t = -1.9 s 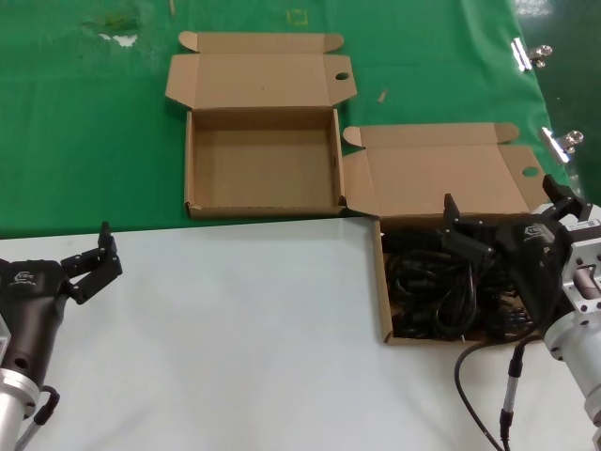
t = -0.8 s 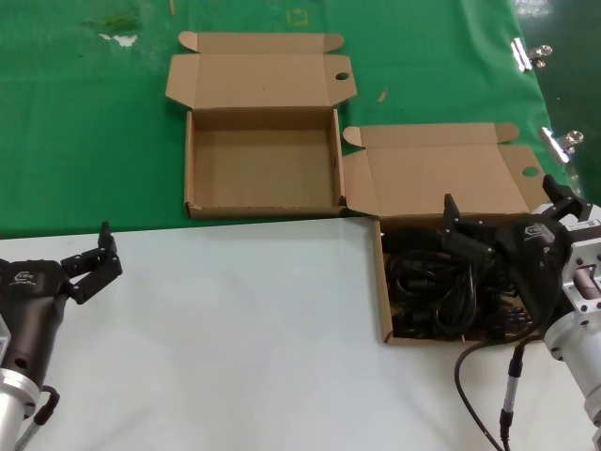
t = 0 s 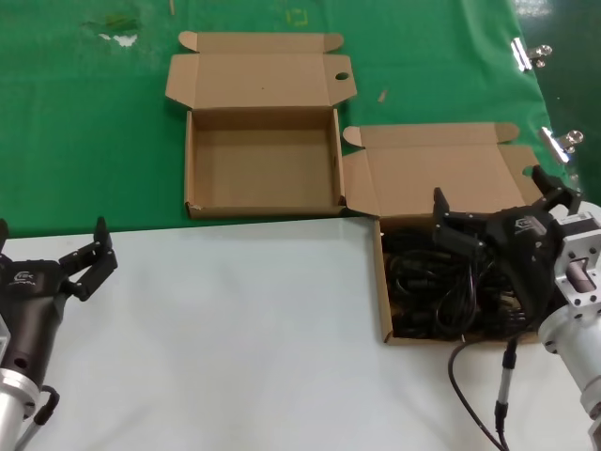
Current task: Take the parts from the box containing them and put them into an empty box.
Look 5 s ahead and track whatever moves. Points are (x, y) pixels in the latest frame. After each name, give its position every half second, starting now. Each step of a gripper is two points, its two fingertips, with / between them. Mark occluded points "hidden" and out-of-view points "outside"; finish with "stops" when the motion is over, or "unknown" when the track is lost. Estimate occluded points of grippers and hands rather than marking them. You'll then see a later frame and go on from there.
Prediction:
bundled black power cord: (466, 285) (466, 285) (466, 285) (466, 285) (466, 285) (466, 285) (466, 285) (464, 285) (464, 284) (456, 259) (447, 228)
robot's left gripper: (2, 221)/(99, 220) (24, 213)/(83, 213) (40, 210)/(69, 210) (51, 209)/(59, 209) stops
robot's right gripper: (440, 192)/(535, 171) (413, 186)/(498, 132) (399, 221)/(435, 123) (446, 267)/(423, 177) (481, 273)/(428, 212) (498, 282)/(439, 232) (493, 292)/(442, 247) (481, 297)/(443, 263) (472, 302)/(457, 289) (471, 288)/(465, 282) (452, 229)/(448, 222)

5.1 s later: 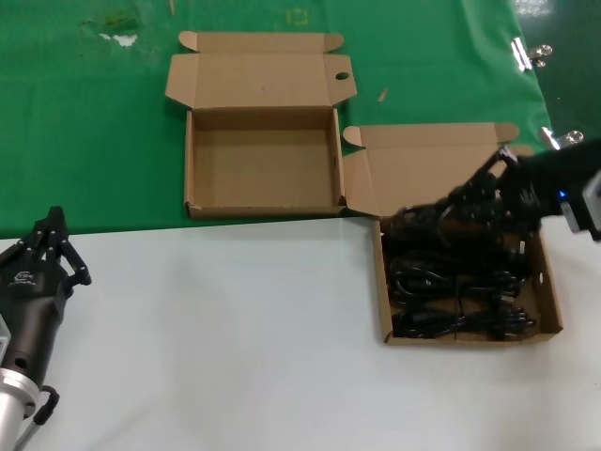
bundled black power cord: (445, 222) (389, 196) (332, 170) (276, 145) (269, 153) (255, 174) stops
robot's right gripper: (447, 215)/(443, 208) (388, 168)/(385, 160) (313, 136)/(310, 128) (275, 146)/(272, 138) (264, 155)/(262, 147) (258, 158)/(255, 147) (267, 163)/(258, 132) (286, 156)/(276, 94) (341, 141)/(337, 60) (403, 133)/(426, 42) (462, 139)/(502, 47)

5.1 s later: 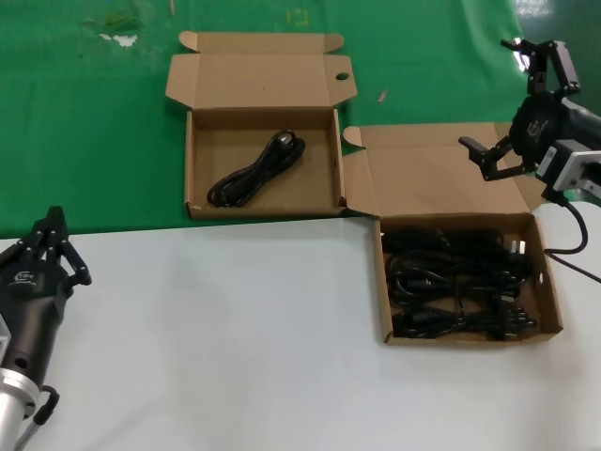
robot's left gripper: (52, 209)/(59, 209) (45, 209)/(65, 209) (24, 213)/(83, 213) (7, 219)/(95, 218) outside/(103, 223) stops
robot's right gripper: (463, 139)/(504, 47) (453, 150)/(500, 61) (438, 167)/(498, 87) (430, 180)/(504, 114) (432, 190)/(518, 141) (445, 196)/(539, 170) (453, 198)/(549, 180) stops

